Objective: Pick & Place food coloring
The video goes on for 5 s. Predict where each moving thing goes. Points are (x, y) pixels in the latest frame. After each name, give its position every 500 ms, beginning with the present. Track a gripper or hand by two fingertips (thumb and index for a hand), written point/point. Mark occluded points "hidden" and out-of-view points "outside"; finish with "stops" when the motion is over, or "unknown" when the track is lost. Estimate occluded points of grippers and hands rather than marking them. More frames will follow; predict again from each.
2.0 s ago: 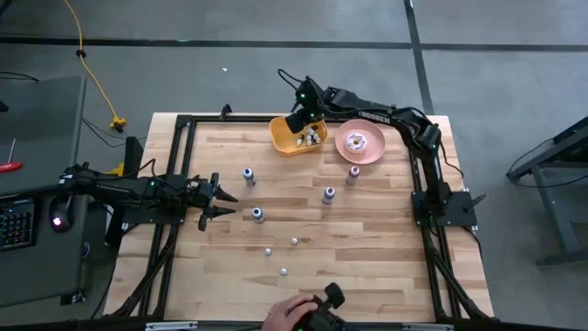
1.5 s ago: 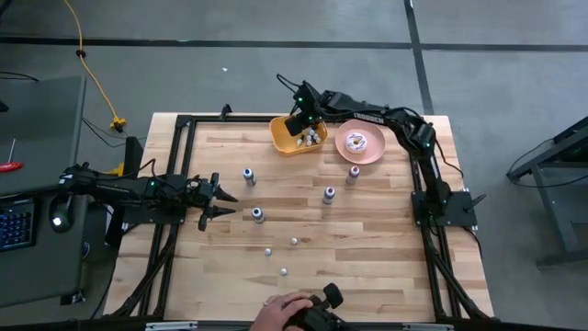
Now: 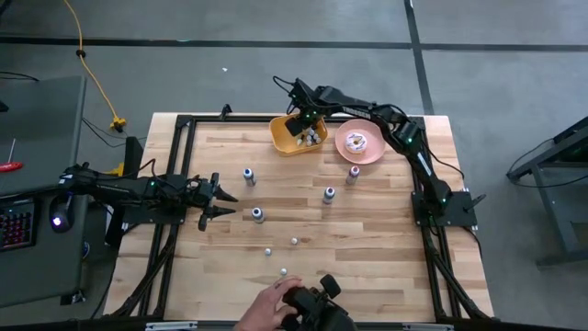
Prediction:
human hand: (296, 312)/(300, 281) (296, 312)/(301, 281) (297, 313)/(301, 281) (297, 314)/(302, 283) (297, 316)/(303, 285) (302, 316)/(307, 289) (325, 311)/(321, 300) outside outside outside outside
robot's right gripper: (302, 124)/(304, 123) (301, 127)/(304, 125) (302, 128)/(305, 125) (300, 129)/(304, 127) (301, 129)/(304, 126) (301, 126)/(307, 120) (296, 106)/(304, 97) (303, 113)/(308, 101) (303, 144)/(303, 128) (297, 204)/(295, 188) (286, 236)/(283, 222)

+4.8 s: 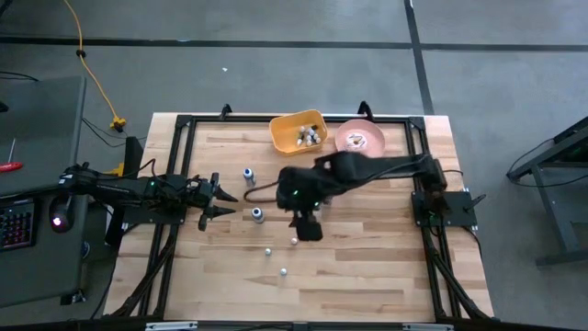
robot's right gripper: (291, 227)/(289, 211) (277, 244)/(274, 230) (274, 249)/(268, 236) (271, 254)/(266, 241) (271, 258)/(265, 246) (270, 257)/(265, 246) (269, 257)/(266, 248) (269, 257)/(266, 250) (269, 255)/(266, 248) stops

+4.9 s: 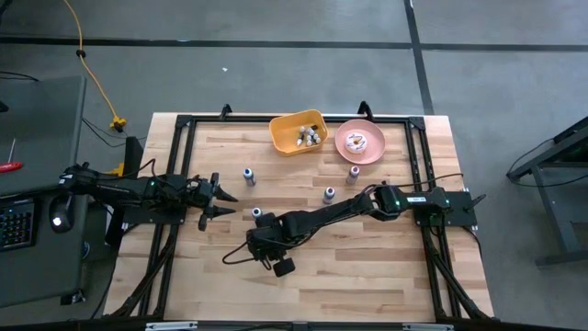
human hand: outside outside outside outside outside (322, 322)/(330, 309) (319, 319)/(325, 302) (316, 314)/(318, 291) (313, 310)/(314, 284) stops
robot's right gripper: (268, 253)/(267, 249) (269, 249)/(268, 246) (277, 222)/(277, 218) (288, 163)/(289, 160) (300, 119)/(301, 116) (308, 109)/(310, 106) (307, 118)/(310, 117) (305, 118)/(307, 116) (309, 121)/(311, 120) stops

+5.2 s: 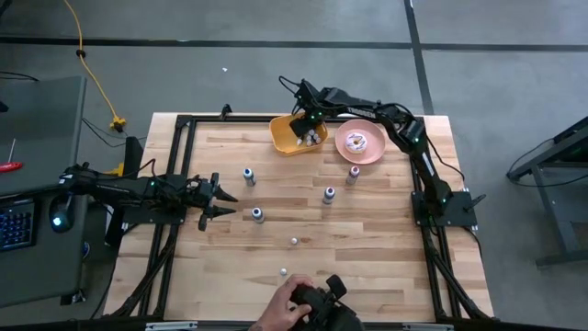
robot's right gripper: (307, 125)/(309, 123) (307, 125)/(310, 124) (308, 125)/(311, 122) (306, 113)/(309, 110) (304, 131)/(306, 126) (299, 154)/(299, 148) (302, 199)/(301, 192) (312, 261)/(309, 254) (299, 276)/(297, 270) (291, 276)/(289, 264) (285, 277)/(282, 265)

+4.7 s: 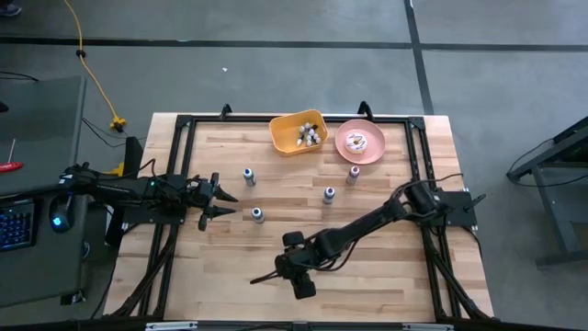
robot's right gripper: (288, 277)/(286, 265) (284, 277)/(282, 265) (283, 276)/(282, 265) (284, 275)/(283, 267) (283, 274)/(282, 266) (283, 275)/(282, 266) (283, 276)/(282, 268) (282, 274)/(281, 271) (269, 268)/(268, 265) (260, 226)/(260, 222) (264, 166)/(265, 164)

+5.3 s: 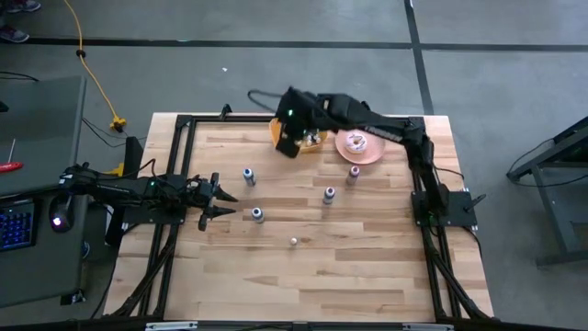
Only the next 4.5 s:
robot's right gripper: (284, 131)/(285, 128) (286, 131)/(288, 129) (294, 134)/(296, 132) (302, 140)/(304, 138) (302, 143)/(304, 141) (302, 144)/(305, 142) (301, 144)/(305, 142) (301, 144)/(305, 141) (302, 143)/(306, 140) (300, 135)/(304, 132)

